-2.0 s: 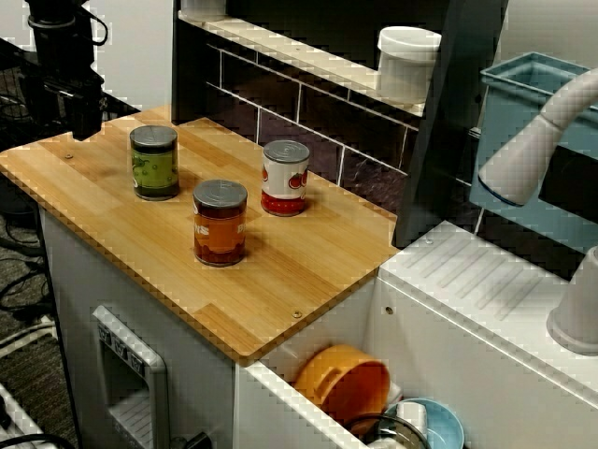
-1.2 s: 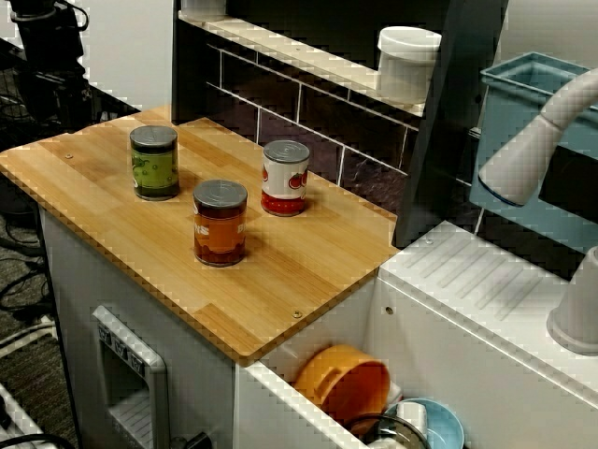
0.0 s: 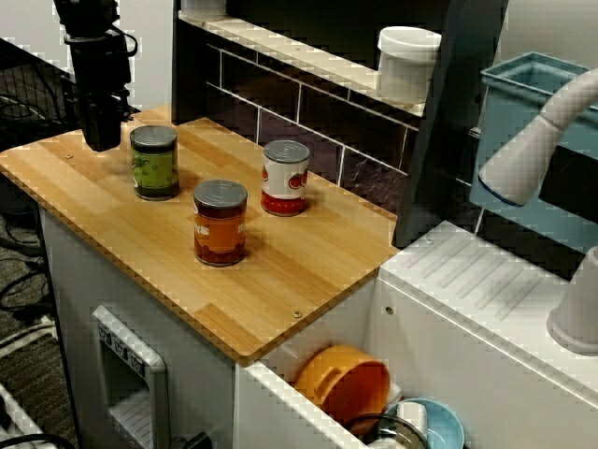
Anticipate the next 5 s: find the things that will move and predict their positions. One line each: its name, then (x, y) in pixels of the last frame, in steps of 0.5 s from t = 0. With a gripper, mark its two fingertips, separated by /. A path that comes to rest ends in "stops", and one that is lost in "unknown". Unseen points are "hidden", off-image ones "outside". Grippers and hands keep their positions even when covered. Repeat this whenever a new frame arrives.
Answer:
green can: (155, 163) (158, 164) (172, 171) (199, 184) (205, 186) stops
black robot gripper: (94, 140)/(104, 150) (108, 140)/(113, 150) (136, 147)/(134, 158) (157, 180)/(154, 196) (145, 179)/(146, 193) (87, 191)/(122, 194) (50, 232)/(89, 254) (64, 257)/(111, 283) (103, 278)/(157, 302) (139, 272)/(196, 291) (174, 266)/(234, 280)

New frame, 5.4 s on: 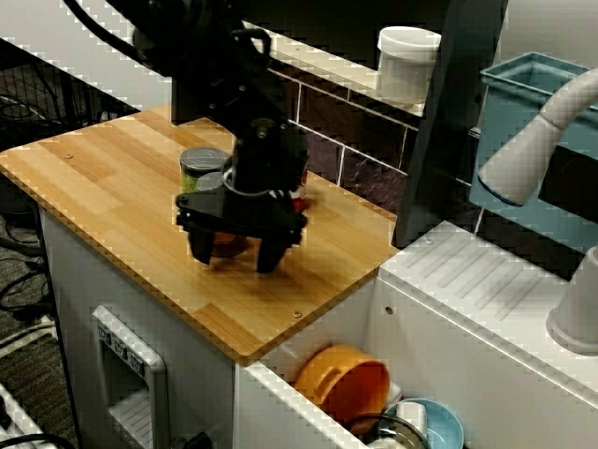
green can: (205, 186) (204, 185) (197, 180) (187, 173) (171, 167) (162, 164) stops
orange beans can: (222, 215) (225, 210) (228, 199) (230, 185) (219, 176) (210, 169) stops
black robot gripper: (203, 261)/(265, 271) (194, 244)/(255, 252) (196, 230)/(256, 237) (199, 219)/(256, 225) (188, 211)/(244, 216) (175, 203)/(230, 208) (166, 196)/(223, 202) (139, 181)/(192, 192) (111, 138)/(163, 146) (91, 98)/(137, 105) (103, 109)/(151, 110)

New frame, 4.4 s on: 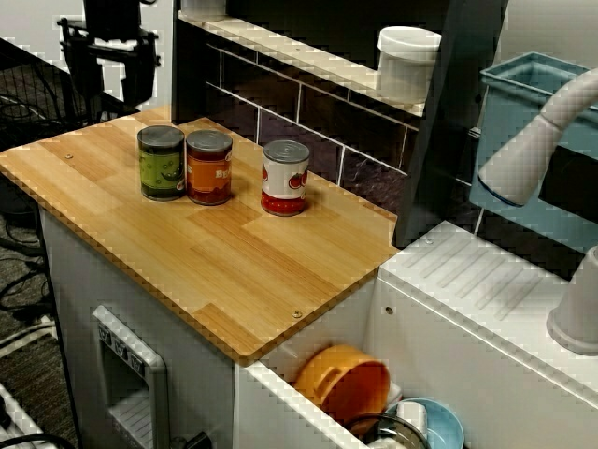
orange beans can: (209, 167) (209, 167) (209, 167) (209, 167) (209, 167) (205, 174) stops
black robot gripper: (89, 96)/(135, 104) (100, 106)/(149, 109) (120, 117)/(170, 118) (141, 127)/(194, 128) (163, 137)/(218, 138) (156, 140)/(207, 143) (152, 139)/(201, 142) (141, 133)/(190, 136) (129, 127)/(178, 129) (123, 129)/(173, 129) (121, 137)/(172, 135)

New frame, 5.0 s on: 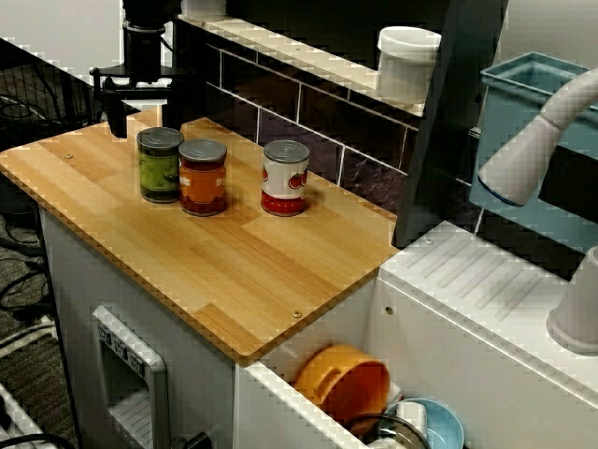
green can: (161, 166) (161, 166) (161, 177) (164, 187) (166, 190) (166, 191) (166, 191) (166, 191) (173, 196) (170, 215) (168, 225)
orange beans can: (203, 178) (203, 178) (208, 179) (210, 180) (210, 180) (210, 180) (210, 180) (210, 180) (220, 188) (229, 194) (235, 197)
black robot gripper: (121, 137)/(172, 135) (112, 149)/(165, 141) (103, 171)/(153, 156) (98, 192)/(143, 174) (91, 182)/(140, 167) (96, 174)/(145, 159) (118, 176)/(164, 158) (139, 176)/(187, 158) (141, 210)/(188, 190) (136, 228)/(188, 208) (129, 237)/(184, 217)

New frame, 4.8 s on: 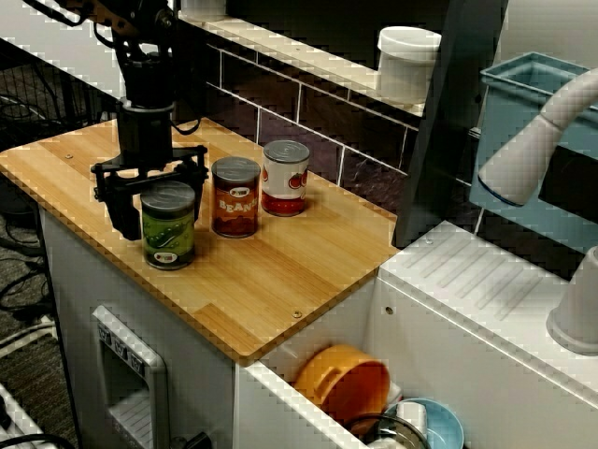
green can: (168, 225) (168, 225) (167, 225) (167, 225) (167, 225) (167, 225) (167, 225) (167, 225) (167, 225) (172, 225) (195, 222)
black robot gripper: (133, 239)/(189, 219) (125, 234)/(178, 214) (113, 227)/(167, 209) (97, 216)/(155, 204) (97, 188)/(147, 188) (82, 166)/(118, 175) (63, 192)/(93, 209) (64, 238)/(98, 262) (86, 269)/(125, 297) (120, 265)/(160, 291) (151, 245)/(190, 270)

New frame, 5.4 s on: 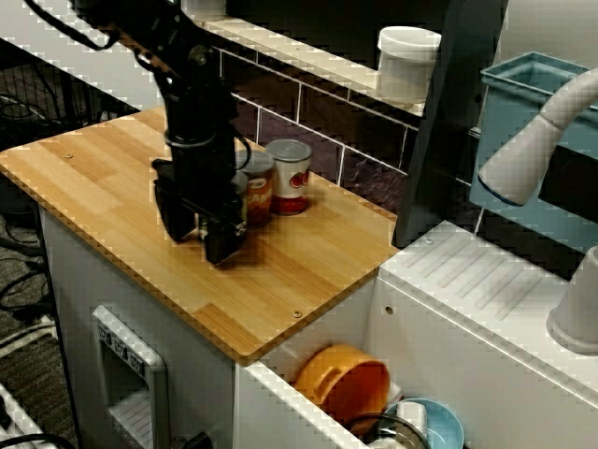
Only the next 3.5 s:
green can: (223, 210) (235, 203) stops
black robot gripper: (179, 239)/(218, 262) (188, 232)/(228, 253) (175, 224)/(213, 244) (152, 201)/(190, 218) (134, 173)/(172, 186) (153, 167)/(191, 179) (170, 168)/(207, 183) (169, 160)/(205, 176)

